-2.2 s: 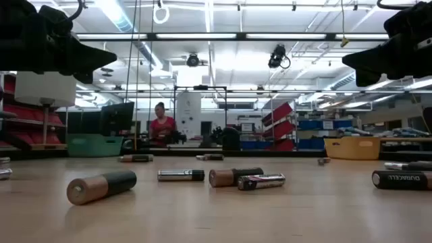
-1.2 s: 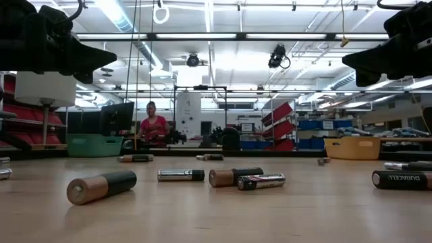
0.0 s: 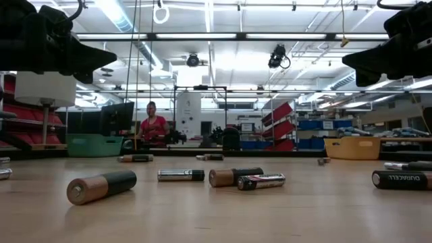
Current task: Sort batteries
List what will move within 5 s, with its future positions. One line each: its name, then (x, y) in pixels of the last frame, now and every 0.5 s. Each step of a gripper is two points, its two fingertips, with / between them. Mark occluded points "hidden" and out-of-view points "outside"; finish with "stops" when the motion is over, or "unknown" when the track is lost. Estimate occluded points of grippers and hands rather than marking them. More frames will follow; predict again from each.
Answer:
robot's left gripper: (116, 58)/(115, 57) (116, 56)/(115, 56) (116, 40)/(116, 39) (109, 44)/(109, 42) (110, 47)/(110, 46) (109, 50)/(109, 48) (106, 36)/(106, 35) (125, 6)/(125, 5) (144, 17)/(147, 6) (155, 28)/(159, 19) (155, 33)/(160, 24)
robot's right gripper: (344, 61)/(343, 62) (344, 61)/(343, 62) (343, 60)/(342, 61) outside (350, 23)/(349, 25) (302, 15)/(302, 17) outside (253, 8)/(254, 9) (292, 77)/(288, 82) (338, 130)/(328, 130) (337, 149)/(322, 147)

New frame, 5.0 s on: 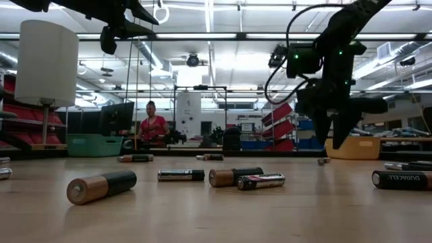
small copper and black battery: (326, 160) (326, 160) (329, 160) (331, 157) (331, 134) (338, 121) hidden hidden hidden hidden hidden
robot's left gripper: (155, 33)/(160, 24) (155, 33)/(160, 23) (155, 29)/(159, 20) (158, 26)/(162, 16) (158, 28)/(162, 18) (158, 27)/(162, 17) (158, 26)/(162, 16) (158, 32)/(162, 22) (152, 66)/(156, 57) (160, 76)/(165, 67) (161, 83)/(165, 75)
robot's right gripper: (337, 149)/(322, 147) (339, 167)/(326, 165) (333, 167)/(332, 167) (331, 157)/(330, 157) (329, 137)/(329, 137) (341, 119)/(342, 118) (340, 125)/(342, 122) (308, 105)/(309, 107) (303, 104)/(304, 108) (309, 102)/(305, 111) (381, 99)/(361, 115)

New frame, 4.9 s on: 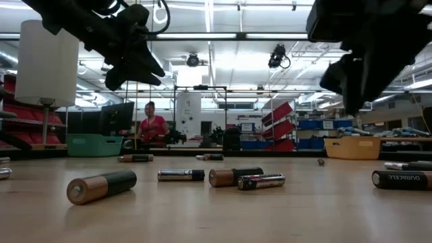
Duracell AA battery: (412, 180) (412, 180) (412, 180) (415, 180) (419, 179) (419, 179) (420, 178) (419, 178) (414, 177) (393, 174) (275, 123)
robot's left gripper: (161, 83)/(165, 75) (161, 82)/(164, 73) (164, 78)/(168, 68) (165, 77)/(169, 68) (165, 77)/(169, 68) (165, 77)/(169, 68) (165, 77)/(169, 68) (167, 75)/(170, 65) (167, 74)/(171, 65) (164, 68)/(166, 55) (171, 73)/(175, 61)
robot's right gripper: (373, 99)/(355, 114) (364, 131)/(347, 137) (386, 146)/(366, 150) (384, 175)/(363, 173) (384, 175)/(366, 173) (384, 159)/(361, 165) (410, 140)/(388, 145) (426, 170)/(401, 171) (415, 197)/(394, 190) (379, 183)/(373, 182) (263, 121)/(263, 121)

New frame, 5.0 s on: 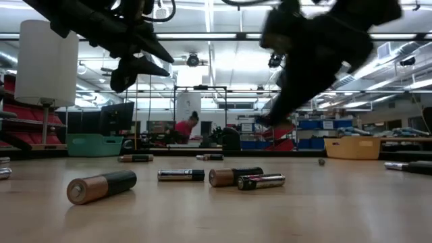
Duracell AA battery: (275, 123) (214, 69) (200, 39) (195, 16) (194, 3) (192, 2) (191, 1) (191, 1) (189, 5) (140, 47) (104, 98)
robot's left gripper: (171, 73)/(175, 61) (171, 40)/(172, 27) (164, 20)/(166, 9) outside outside outside outside outside outside (145, 42)/(147, 40) (102, 101)/(106, 101)
robot's right gripper: (263, 121)/(263, 121) (206, 62)/(207, 63) (200, 47)/(201, 48) (191, 7)/(191, 10) outside outside outside outside outside (216, 26)/(219, 35) (228, 41)/(228, 50)

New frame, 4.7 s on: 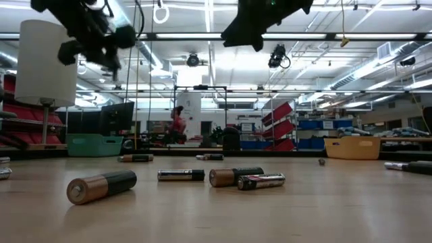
Duracell AA battery: (115, 70) (96, 116) hidden hidden hidden hidden hidden hidden hidden hidden hidden
copper and black battery: (136, 158) (136, 158) (136, 158) (136, 158) (136, 158) (136, 158) (136, 158) (136, 157) (139, 153) (171, 112) (203, 69)
robot's left gripper: (117, 71)/(120, 70) (101, 114)/(105, 115) (102, 127)/(110, 129) (130, 109)/(135, 108) (145, 122)/(147, 120) (141, 137)/(141, 136) (146, 149)/(147, 150) (144, 162)/(144, 162) (146, 164)/(146, 164) (177, 113)/(178, 112) (210, 60)/(211, 57)
robot's right gripper: (222, 35)/(224, 43) (246, 44)/(245, 53) (289, 43)/(288, 54) (269, 59)/(268, 67) (250, 56)/(250, 65) (251, 54)/(250, 64) (251, 50)/(251, 60) (251, 50)/(250, 60) (250, 50)/(250, 60) (249, 60)/(249, 69) (223, 70)/(224, 81)

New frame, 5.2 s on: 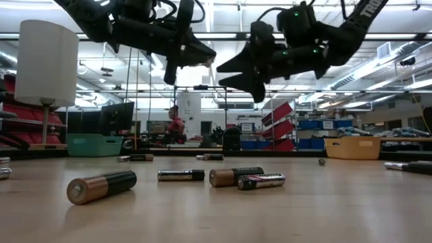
copper and black battery: (211, 59) (212, 60) (213, 60) (213, 61) (212, 59) (208, 49) (201, 56) (144, 110) (110, 126) hidden hidden
robot's left gripper: (215, 58)/(216, 55) (217, 56)/(219, 52) (216, 58)/(218, 53) (208, 54)/(213, 41) (210, 54)/(214, 40) (215, 45)/(218, 37) (214, 50)/(215, 46) (143, 117)/(146, 116) (98, 120)/(103, 121) (111, 127)/(118, 128) (151, 122)/(153, 120)
robot's right gripper: (216, 68)/(218, 81) (206, 57)/(208, 67) (208, 63)/(208, 66) (209, 65)/(209, 68) (207, 61)/(208, 64) (200, 44)/(200, 47) (200, 47)/(203, 60) (206, 67)/(210, 79) (201, 58)/(205, 71) (202, 60)/(206, 73) (205, 63)/(209, 75)

